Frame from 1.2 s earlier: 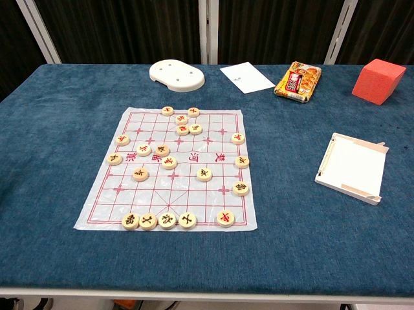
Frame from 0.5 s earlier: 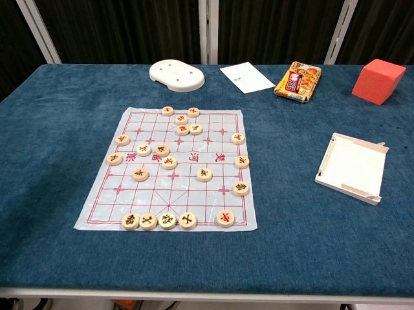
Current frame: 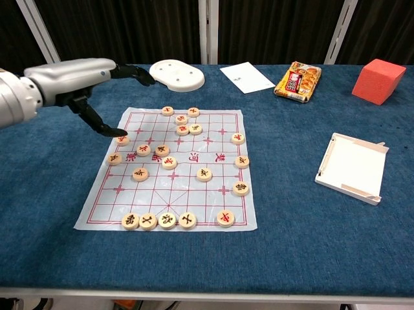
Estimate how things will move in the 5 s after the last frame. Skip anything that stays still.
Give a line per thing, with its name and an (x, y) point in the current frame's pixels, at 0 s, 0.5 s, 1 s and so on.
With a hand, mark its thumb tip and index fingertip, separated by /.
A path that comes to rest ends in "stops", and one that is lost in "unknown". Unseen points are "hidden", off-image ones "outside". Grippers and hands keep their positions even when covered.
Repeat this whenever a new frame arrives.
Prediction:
round wooden chess piece with black character: (162, 150) (162, 150) (162, 150) (162, 150) (162, 150) (162, 145) (162, 136) (164, 124) (167, 121) (169, 121) (170, 120)
left robot hand: (125, 134)/(148, 85) (153, 150)/(171, 116) (158, 157)/(169, 133) (161, 158)/(167, 141) (162, 158)/(166, 143) (162, 153)/(166, 139) (162, 142)/(166, 130) (164, 130)/(167, 117) (167, 126)/(170, 115) (169, 124)/(174, 112) (158, 115)/(171, 92)

